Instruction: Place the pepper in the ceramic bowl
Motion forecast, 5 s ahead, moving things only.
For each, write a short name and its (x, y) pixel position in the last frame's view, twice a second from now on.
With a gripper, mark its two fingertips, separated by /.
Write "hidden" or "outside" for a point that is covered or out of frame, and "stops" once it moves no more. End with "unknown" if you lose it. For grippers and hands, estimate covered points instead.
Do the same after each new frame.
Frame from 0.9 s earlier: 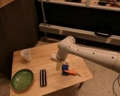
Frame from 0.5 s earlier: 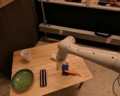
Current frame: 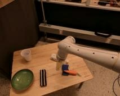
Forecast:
robot's right gripper: (58, 57)/(58, 70) (58, 57)/(58, 70) (58, 57)/(58, 70) (64, 58)/(63, 71) (78, 64)/(77, 78) (79, 65)/(78, 79) (78, 68)/(76, 80) (76, 69)/(75, 81) (74, 69)/(73, 81) (72, 72)/(72, 78) (73, 72)/(73, 73)

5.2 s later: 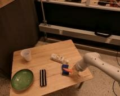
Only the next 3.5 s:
orange pepper: (70, 71) (58, 65) (40, 71) (21, 78) (17, 85) (23, 81) (28, 72) (26, 72)
robot's right gripper: (71, 69)/(71, 70) (58, 66)/(58, 67) (38, 69)/(38, 70) (22, 79)/(23, 80) (22, 86)/(22, 87) (28, 76)/(28, 77) (30, 68)/(32, 75) (27, 66)/(30, 77)

